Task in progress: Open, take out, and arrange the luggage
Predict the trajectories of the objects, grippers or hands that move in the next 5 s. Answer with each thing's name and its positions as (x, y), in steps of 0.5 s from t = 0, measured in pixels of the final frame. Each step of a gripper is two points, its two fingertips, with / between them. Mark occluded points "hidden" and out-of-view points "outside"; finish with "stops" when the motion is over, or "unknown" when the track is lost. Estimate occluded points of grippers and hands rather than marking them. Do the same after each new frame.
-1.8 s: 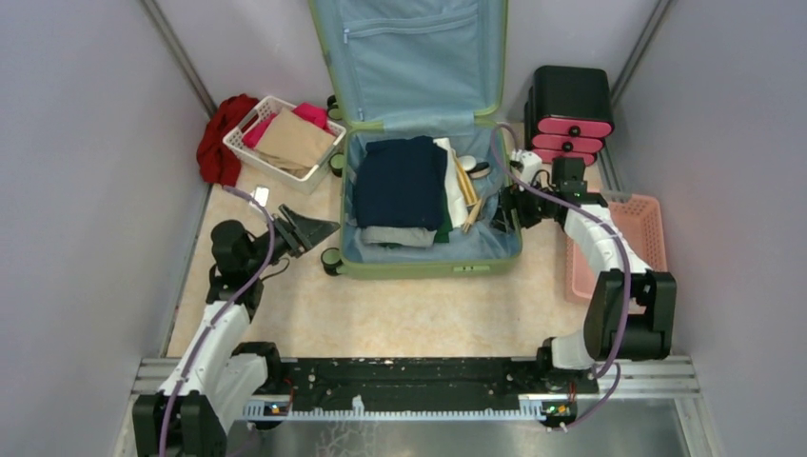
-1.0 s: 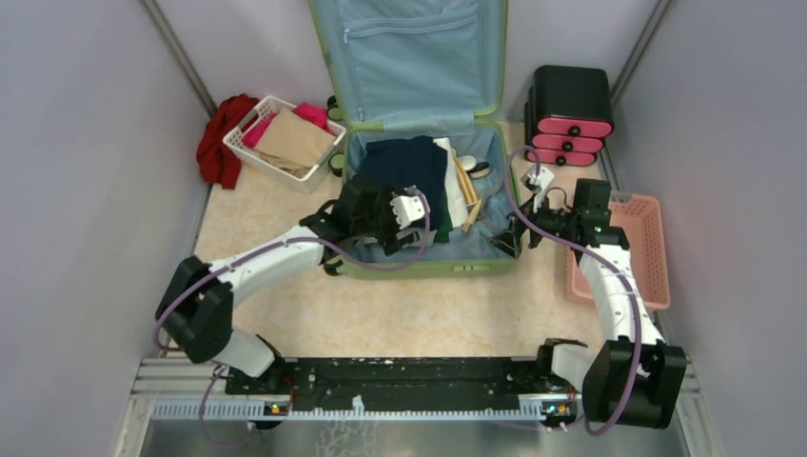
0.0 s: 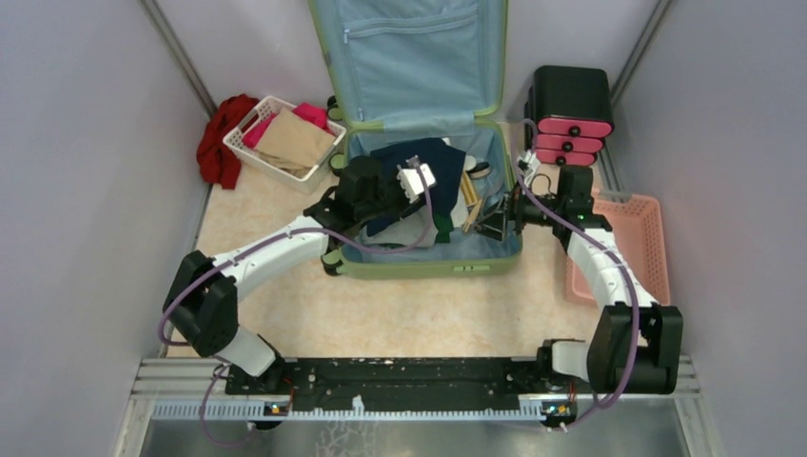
navy blue garment: (411, 184) (414, 190) (418, 195) (422, 199) (434, 201) (481, 195) (541, 186) (594, 194) (616, 215) (618, 244) (621, 269)
robot's left gripper: (425, 192)/(425, 192) (432, 198)/(432, 198) (436, 209)/(436, 209) (433, 215)/(433, 215) (422, 211)/(434, 237) (373, 206)/(394, 240) (352, 232)/(375, 263) stops
robot's right gripper: (470, 226)/(484, 212) (456, 177)/(471, 193) (438, 179)/(447, 202) (447, 182)/(450, 191) (458, 187)/(458, 188) (505, 181)/(506, 181) (569, 164)/(570, 164) (622, 172)/(623, 171) (636, 189)/(637, 189) (658, 218)/(659, 217) (645, 270)/(646, 269)

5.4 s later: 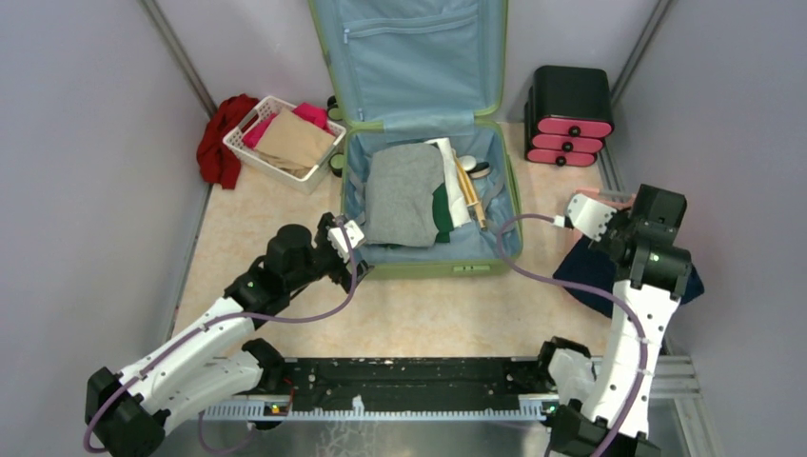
navy blue garment: (624, 271) (620, 251) (612, 241) (615, 235) (615, 234) (611, 235) (582, 239) (572, 242) stops
pink plastic basket: (617, 249) (617, 245) (617, 240) (617, 237) (617, 237) (613, 237) (584, 241) (575, 244) stops
robot's left gripper: (352, 235)/(374, 266) (352, 235)/(373, 266) (352, 235)/(373, 266) (351, 235)/(373, 266) (349, 232)/(371, 263) (349, 231)/(371, 263) (348, 230)/(371, 261) (365, 210)/(390, 230) (399, 167)/(423, 163) (410, 167)/(437, 168) (420, 166)/(420, 166)
robot's right gripper: (640, 238)/(641, 237) (627, 206)/(628, 205) (612, 204)/(613, 204) (610, 209)/(632, 186) (599, 186)/(634, 173) (576, 236)/(584, 235) (535, 248)/(542, 246) (543, 199)/(571, 184) (504, 209)/(521, 192) stops

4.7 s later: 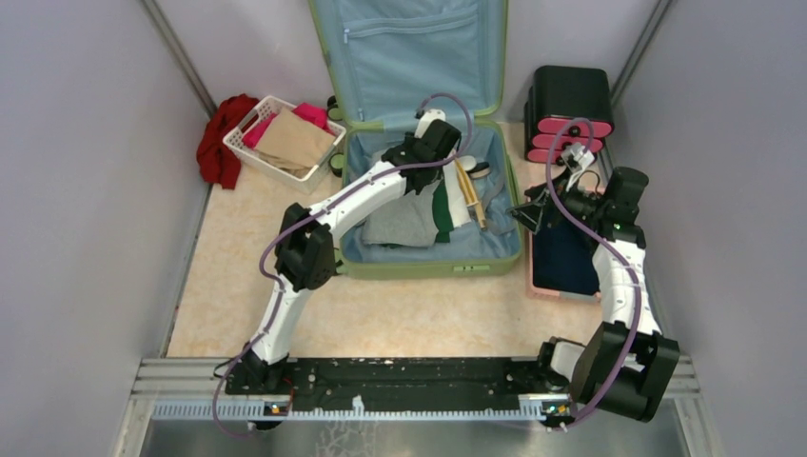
grey garment: (401, 196) (397, 196) (392, 196) (392, 196) (392, 197) (395, 196) (422, 190) (487, 192) (545, 215) (549, 241) (560, 252)
robot's left gripper: (412, 164)/(429, 166) (414, 164)/(414, 164) (389, 160)/(389, 160) (390, 162)/(390, 162) (392, 161)/(392, 161) (379, 159)/(394, 156) (337, 135)/(363, 145) (305, 212)/(337, 229) (306, 225)/(337, 241) stops
robot's right gripper: (508, 208)/(525, 192) (507, 210)/(524, 193) (471, 210)/(485, 192) (399, 175)/(416, 157) (383, 179)/(400, 163) (388, 177)/(389, 176) (418, 159)/(419, 159) (476, 165)/(477, 164) (539, 183)/(541, 182) (566, 208)/(568, 207) (569, 236)/(570, 235)

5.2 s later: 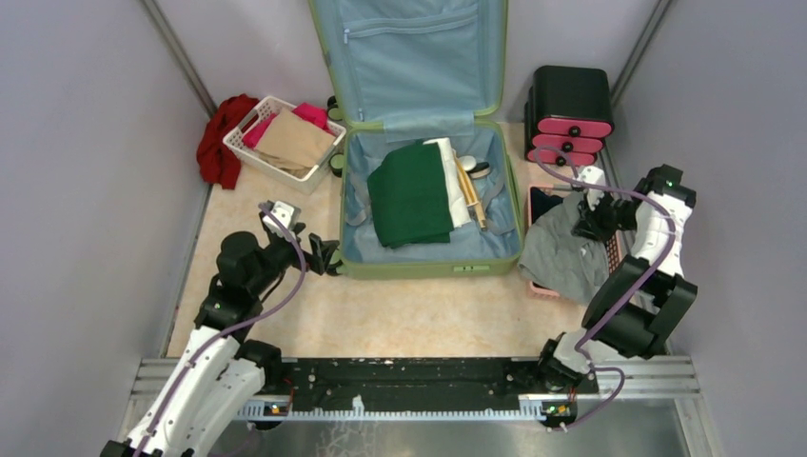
robot's left gripper: (306, 225)/(337, 240) (306, 225)/(337, 240) (307, 225)/(338, 241) (307, 225)/(338, 241) (307, 226)/(338, 241) (306, 225)/(337, 240) (309, 224)/(340, 239) (347, 208)/(368, 210) (342, 210)/(365, 215) (339, 221)/(361, 226) (337, 219)/(359, 225)
robot's right gripper: (575, 231)/(575, 229) (576, 223)/(577, 221) (573, 222)/(573, 220) (574, 218)/(583, 205) (592, 195)/(618, 179) (578, 218)/(583, 216) (572, 216)/(586, 210) (497, 194)/(513, 176) (436, 153)/(451, 145) (430, 158)/(440, 155) (424, 159)/(432, 157)

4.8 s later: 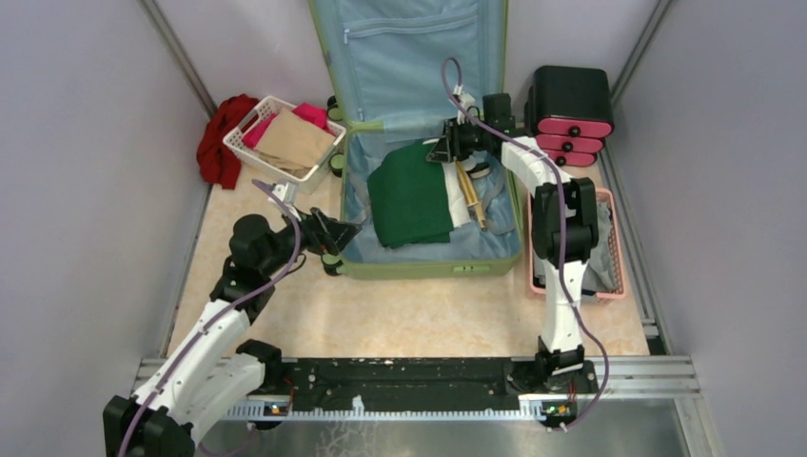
dark green garment: (410, 194) (410, 194) (410, 194) (410, 194) (412, 192) (421, 186) (427, 187) (420, 191) stops
robot's left gripper: (338, 220)/(360, 225) (340, 222)/(360, 227) (342, 222)/(362, 227) (343, 224)/(362, 229) (343, 224)/(362, 228) (345, 224)/(363, 231) (347, 222)/(365, 231) (356, 205)/(377, 208) (367, 193)/(390, 189) (375, 202)/(397, 195) (366, 202)/(393, 193)
robot's right gripper: (426, 159)/(432, 157) (423, 162)/(425, 161) (420, 158)/(422, 157) (414, 164)/(421, 162) (415, 165)/(415, 165) (425, 141)/(425, 141) (446, 155)/(446, 154) (437, 154)/(437, 153) (432, 166)/(433, 166) stops

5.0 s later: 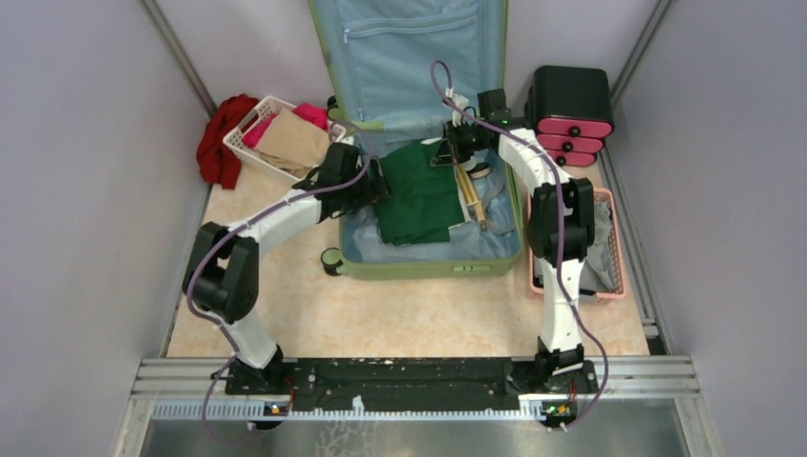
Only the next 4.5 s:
robot's left gripper: (364, 200)/(391, 191) (368, 207)/(392, 198) (385, 210)/(390, 208) (391, 198)/(392, 197) (398, 189)/(398, 188) (402, 174)/(402, 174) (404, 173)/(404, 173) (404, 173)/(404, 173) (394, 199)/(407, 174) (391, 201)/(404, 175)
robot's right gripper: (432, 164)/(432, 164) (439, 166)/(439, 166) (439, 166)/(440, 166) (441, 164)/(454, 159) (435, 184)/(447, 161) (401, 222)/(416, 188) (401, 226)/(425, 199) (417, 212)/(419, 209) (434, 206)/(435, 205) (436, 206)/(437, 205)

